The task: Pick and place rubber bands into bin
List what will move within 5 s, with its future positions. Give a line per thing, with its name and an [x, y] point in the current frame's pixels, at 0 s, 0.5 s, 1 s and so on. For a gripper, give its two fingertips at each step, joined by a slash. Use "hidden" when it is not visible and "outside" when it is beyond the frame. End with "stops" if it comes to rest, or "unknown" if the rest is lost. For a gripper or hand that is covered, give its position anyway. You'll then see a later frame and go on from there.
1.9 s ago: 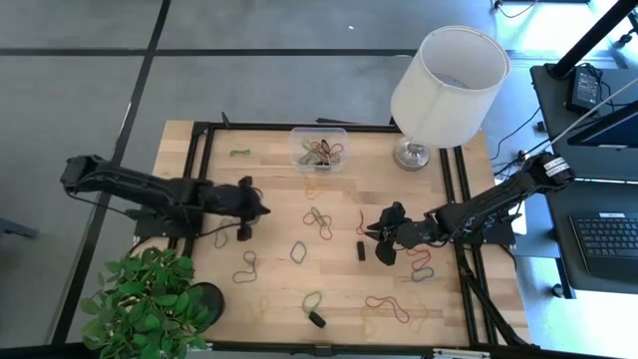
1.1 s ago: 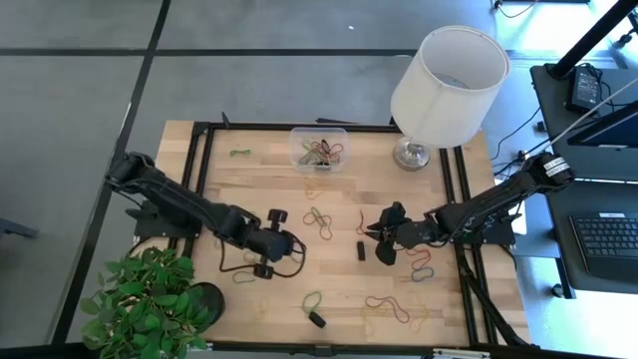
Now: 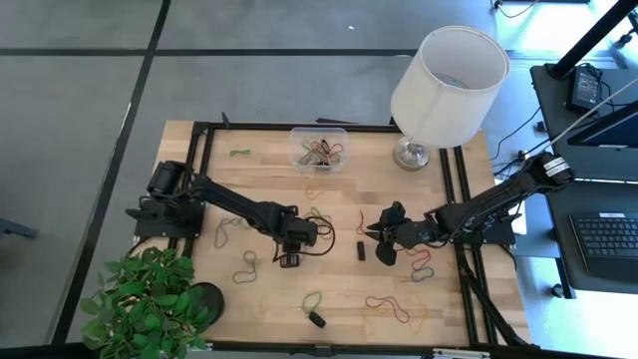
robot's left gripper: [298, 240]/[298, 245] [300, 239]/[300, 247] [293, 242]/[293, 243] [303, 199]/[303, 200] [309, 145]/[309, 145] [305, 134]/[306, 135] [300, 137]/[304, 142] [295, 166]/[295, 166] [283, 200]/[283, 200] [275, 206]/[275, 206] [274, 206]/[274, 206]
robot's right gripper: [366, 235]/[368, 229] [366, 235]/[368, 229] [366, 235]/[368, 229] [366, 234]/[368, 229] [366, 234]/[368, 229] [366, 234]/[367, 229] [366, 234]/[367, 229] [367, 234]/[368, 229] [366, 235]/[368, 230] [380, 241]/[380, 241] [384, 242]/[386, 238]

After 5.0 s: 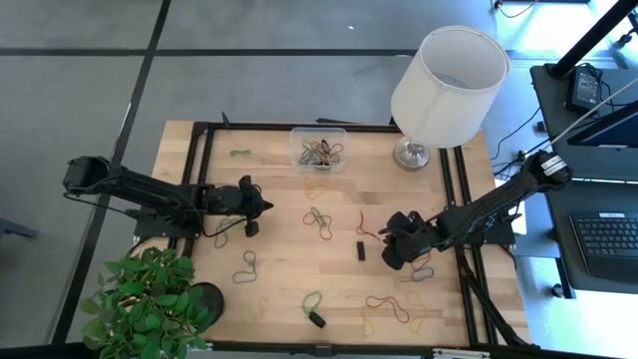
red rubber band: [367, 227] [366, 227] [363, 226] [354, 226] [303, 151] hidden hidden hidden [307, 153] stops
robot's right gripper: [384, 242]/[386, 238] [375, 247]/[378, 240] [371, 238]/[371, 237] [347, 215]/[347, 215] [315, 155]/[315, 155] [311, 143]/[311, 143] [307, 149]/[308, 147] [307, 151]/[311, 146] [320, 163]/[320, 163] [361, 215]/[361, 214] [368, 228]/[368, 228]

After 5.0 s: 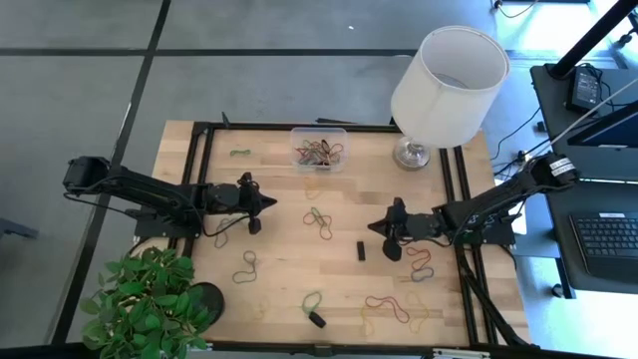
robot's left gripper: [277, 202]/[277, 202] [278, 204]/[278, 204] [260, 205]/[260, 210] [251, 207]/[251, 214] [250, 212]/[250, 214] [275, 193]/[275, 193] [311, 144]/[311, 144] [309, 147]/[309, 148] [309, 139]/[311, 146] [309, 160]/[310, 162] [289, 201]/[289, 201]

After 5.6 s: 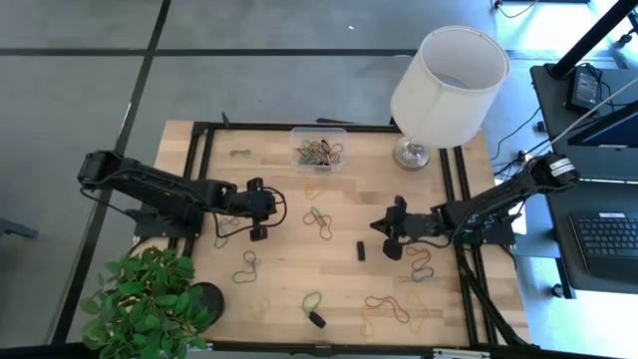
robot's right gripper: [370, 227]/[371, 226] [361, 236]/[362, 227] [360, 260]/[359, 248] [362, 256]/[361, 251] [349, 236]/[349, 236] [320, 171]/[320, 171] [305, 136]/[305, 135] [306, 147]/[307, 146] [306, 151]/[309, 145] [312, 149]/[313, 146] [321, 181]/[321, 181]

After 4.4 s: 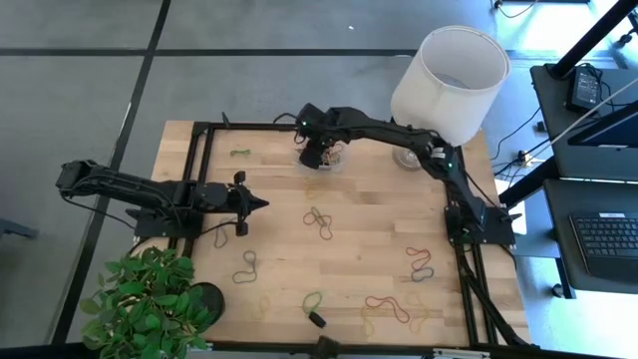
robot's left gripper: [269, 204]/[269, 204] [269, 204]/[269, 204] [269, 204]/[269, 205] [278, 204]/[278, 204] [284, 222]/[284, 223] [280, 252]/[280, 253] [270, 278]/[273, 285] [258, 292]/[264, 299] [260, 296]/[265, 302] [261, 290]/[262, 290] [273, 233]/[273, 233]
robot's right gripper: [312, 147]/[315, 142] [315, 171]/[315, 170] [356, 215]/[356, 215] [370, 224]/[371, 223] stops

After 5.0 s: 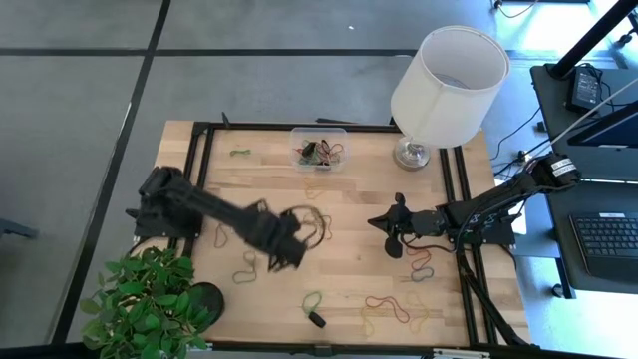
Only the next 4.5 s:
robot's left gripper: [273, 233]/[273, 233] [298, 160]/[298, 161] [320, 130]/[320, 130] [318, 144]/[318, 145] [317, 147]/[321, 153] [315, 134]/[320, 140] [332, 178]/[332, 179] [319, 188]/[319, 188] [307, 189]/[307, 189] [301, 183]/[301, 183]
robot's right gripper: [368, 223]/[368, 222] [368, 223]/[368, 222] [368, 223]/[368, 222] [368, 223]/[368, 222] [368, 223]/[368, 222] [370, 223]/[370, 223] [373, 226]/[373, 226] [374, 235]/[375, 234] [371, 231]/[371, 231] [389, 247]/[389, 247]

